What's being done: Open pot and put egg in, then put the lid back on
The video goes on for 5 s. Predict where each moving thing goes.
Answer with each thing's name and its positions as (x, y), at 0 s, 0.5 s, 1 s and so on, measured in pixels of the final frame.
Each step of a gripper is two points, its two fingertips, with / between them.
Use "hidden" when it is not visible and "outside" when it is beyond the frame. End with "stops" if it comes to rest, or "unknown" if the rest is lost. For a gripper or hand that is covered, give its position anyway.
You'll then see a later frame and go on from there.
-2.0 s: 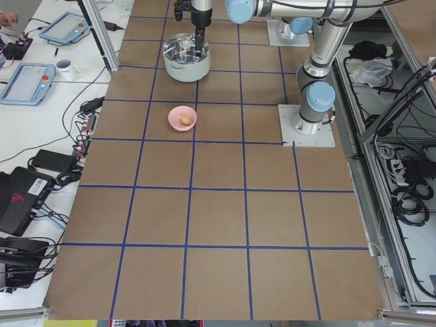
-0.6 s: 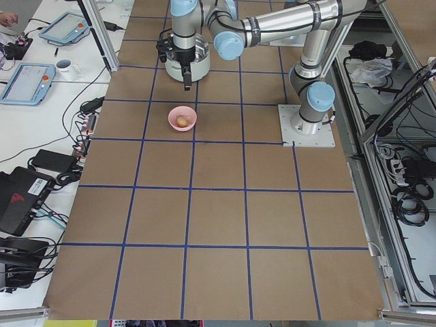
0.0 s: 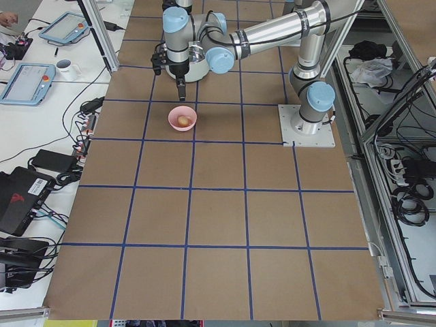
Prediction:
glass pot lid: (186, 48) (186, 48) (186, 48) (186, 48) (185, 40) (185, 32) (201, 10) hidden hidden hidden hidden
robot's left gripper: (183, 100)/(180, 86) (178, 111)/(182, 96) (178, 115)/(183, 101) (178, 122)/(185, 107) (179, 124)/(184, 112) (178, 125)/(184, 114) (179, 125)/(184, 115) (180, 127)/(185, 117) stops
robot's right gripper: (181, 44)/(184, 34) (183, 47)/(186, 37) (184, 48)/(187, 40) (184, 47)/(186, 41) (184, 44)/(186, 39) (184, 30)/(185, 25) outside outside outside stops

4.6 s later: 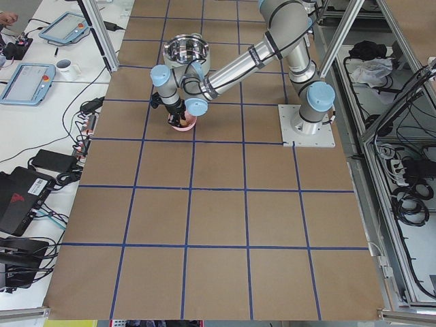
brown egg: (183, 122) (182, 114) (181, 106) (184, 82) (187, 53) (186, 47) (184, 48) (184, 54) (185, 59) stops
robot's left gripper: (180, 128)/(184, 120) (179, 124)/(182, 117) (178, 113)/(182, 106) (181, 84)/(185, 78) (185, 52)/(188, 47) (185, 43)/(189, 38) (181, 50)/(185, 45) (181, 57)/(185, 53) (182, 62)/(186, 58) (184, 63)/(187, 59) (183, 62)/(188, 55)

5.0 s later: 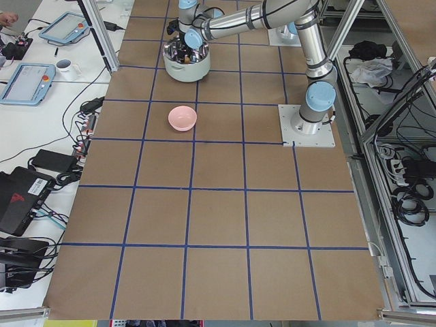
robot's left gripper: (183, 63)/(188, 56) (186, 50)/(193, 40) (186, 49)/(193, 39) (185, 65)/(189, 53) (188, 74)/(189, 61) (191, 69)/(191, 55) (193, 64)/(194, 51) stops
robot's right gripper: outside outside outside (190, 9)/(190, 3) (183, 38)/(184, 32) (184, 43)/(184, 38) (185, 46)/(185, 40) stops

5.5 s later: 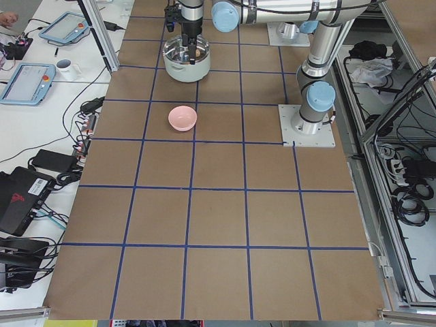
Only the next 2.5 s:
robot's right gripper: (184, 50)/(185, 43) (184, 47)/(184, 37) (192, 17)/(192, 7) outside outside outside

